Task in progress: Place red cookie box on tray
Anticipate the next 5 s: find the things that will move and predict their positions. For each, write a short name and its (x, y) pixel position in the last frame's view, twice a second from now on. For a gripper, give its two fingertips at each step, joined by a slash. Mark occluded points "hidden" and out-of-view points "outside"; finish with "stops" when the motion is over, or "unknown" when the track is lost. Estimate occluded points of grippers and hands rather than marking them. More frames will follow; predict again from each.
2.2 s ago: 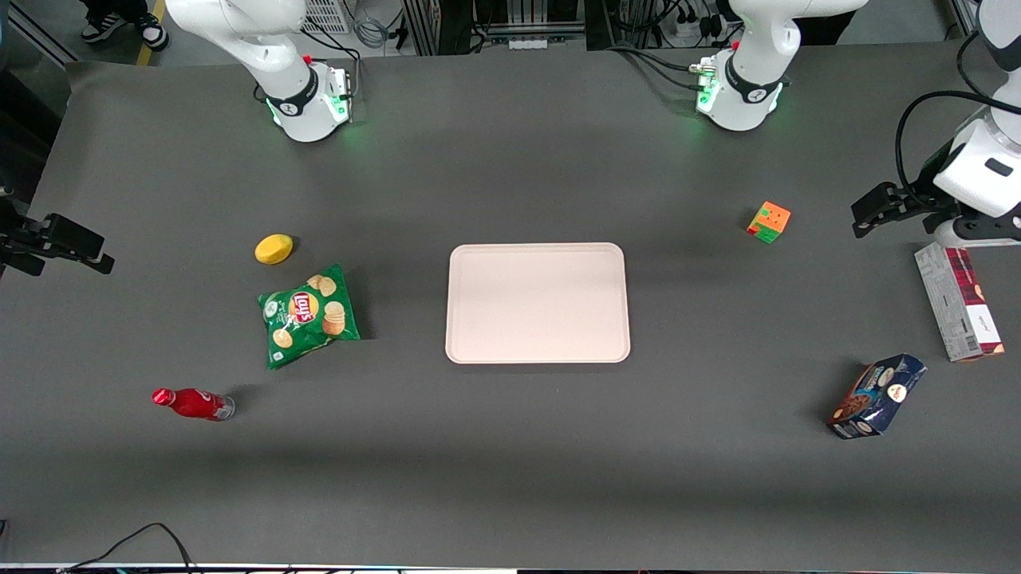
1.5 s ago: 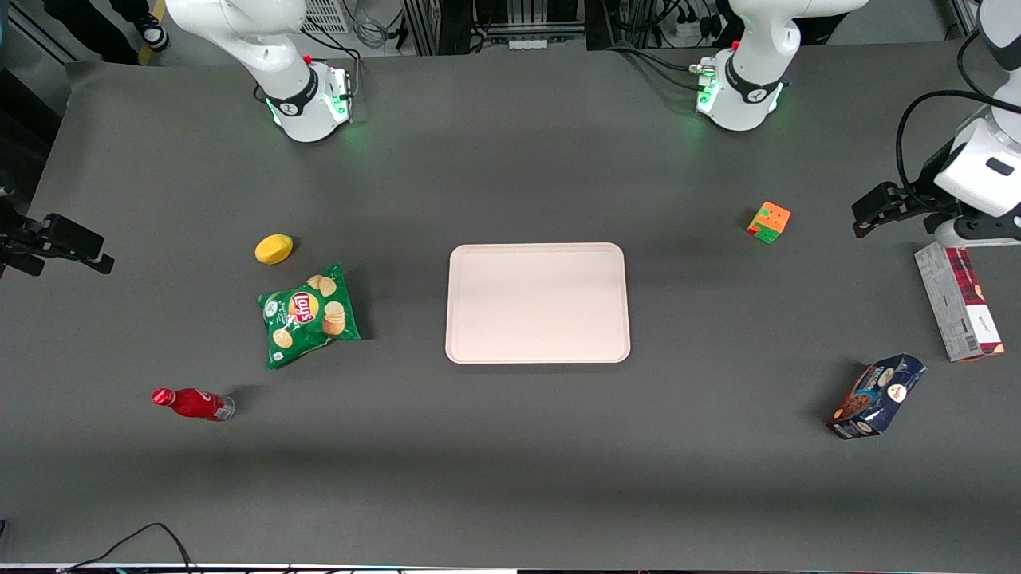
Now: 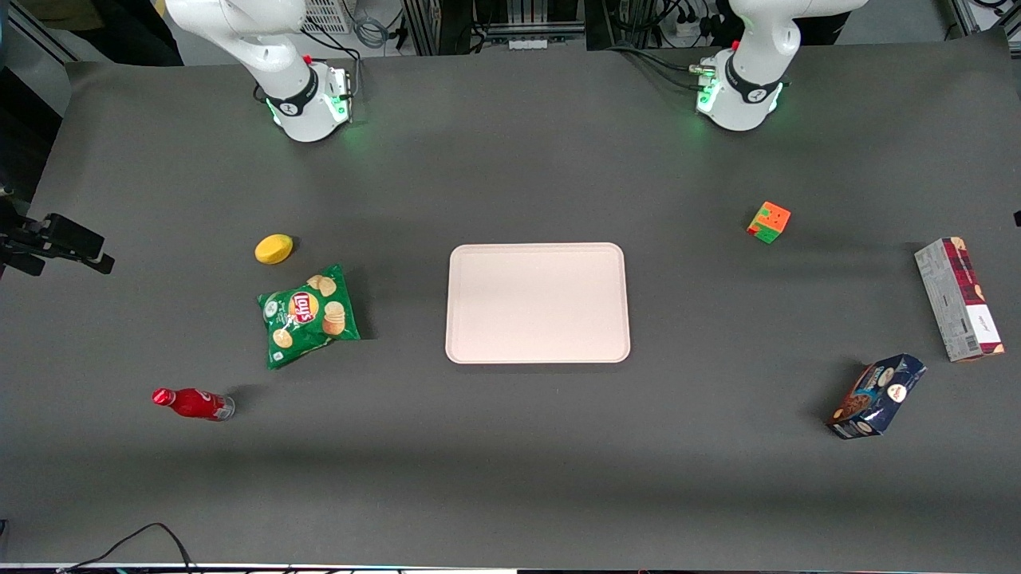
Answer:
gripper: (1019, 220)/outside (1014, 233)/outside (980, 252)/outside (959, 263)/(1008, 264) (946, 283)/(993, 283) (939, 293)/(983, 292) (952, 297)/(965, 297) (992, 307)/(1004, 308) outside outside (971, 303)/(988, 305)

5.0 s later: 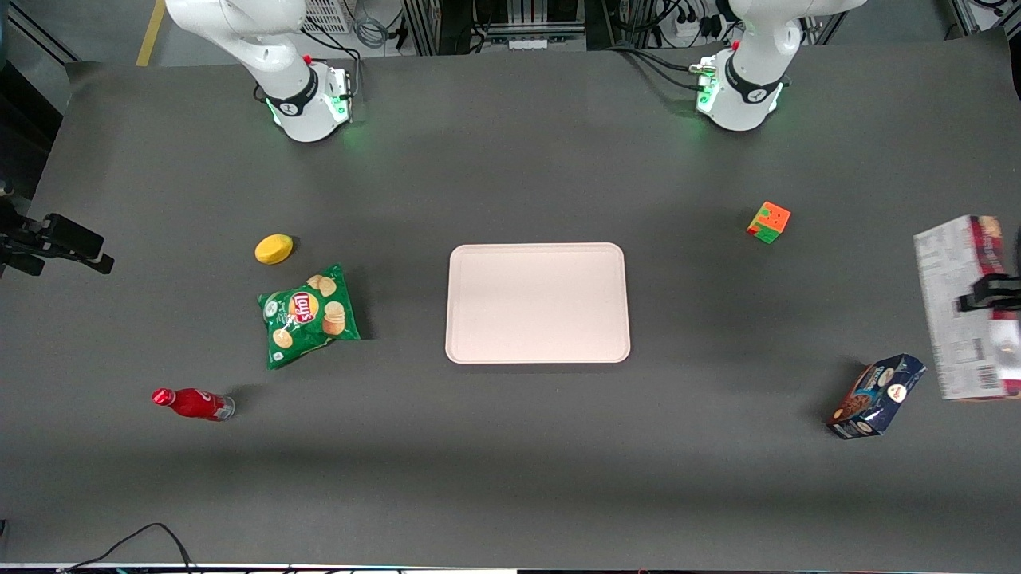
red and white cookie box: (970, 308) (839, 307) (700, 291) (623, 293) (605, 289) stops
gripper: (963, 304)/(979, 306) (827, 304)/(842, 304) (679, 290)/(694, 289) (609, 288)/(622, 287) (592, 281)/(604, 281) (597, 281)/(609, 282) (593, 286)/(605, 286) (585, 287)/(614, 287) (580, 290)/(623, 289) (576, 294)/(624, 291) (655, 243)/(720, 238)

